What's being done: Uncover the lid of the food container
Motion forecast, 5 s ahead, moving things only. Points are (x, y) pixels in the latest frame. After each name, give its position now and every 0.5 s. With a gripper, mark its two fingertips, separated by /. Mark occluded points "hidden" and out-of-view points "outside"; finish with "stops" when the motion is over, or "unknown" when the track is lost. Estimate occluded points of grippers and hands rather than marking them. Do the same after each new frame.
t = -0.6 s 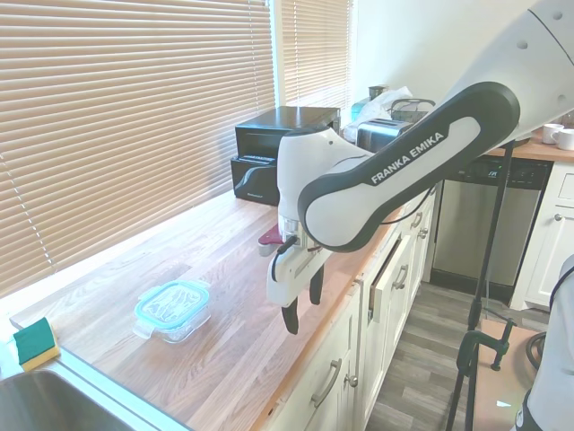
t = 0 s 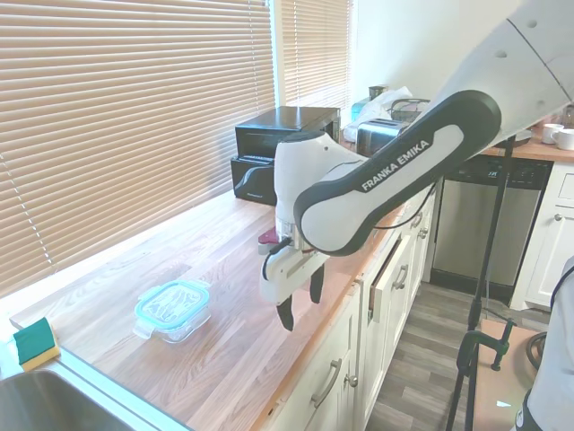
clear lid with teal rim: (172, 304) (172, 304) (172, 304) (172, 304) (172, 304) (172, 303) (172, 303) (172, 302) (166, 300) (160, 297) (153, 300)
gripper: (313, 302)/(290, 326) (272, 292)/(245, 306) (236, 286)/(209, 288) (207, 286)/(181, 280) (205, 291)/(180, 280) (204, 297)/(180, 284) (203, 293)/(183, 281) (197, 293)/(186, 286) (188, 286)/(186, 285) (179, 266)/(179, 266) (161, 257)/(161, 257)

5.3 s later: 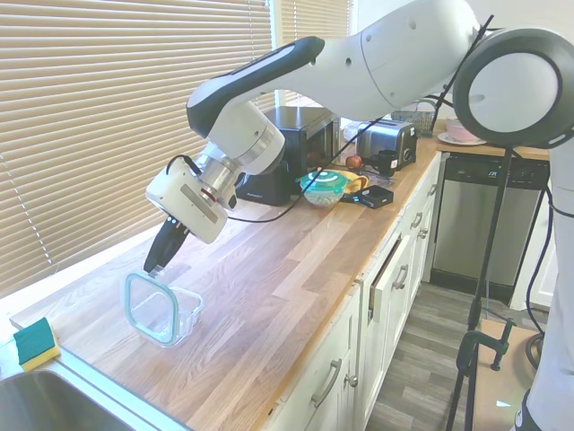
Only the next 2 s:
clear lid with teal rim: (151, 308) (175, 316) (222, 282) (268, 250) (265, 283)
gripper: (153, 268)/(153, 268) (172, 275)/(172, 275) (235, 249)/(235, 249) (269, 217)/(269, 217) (254, 256)/(254, 256)

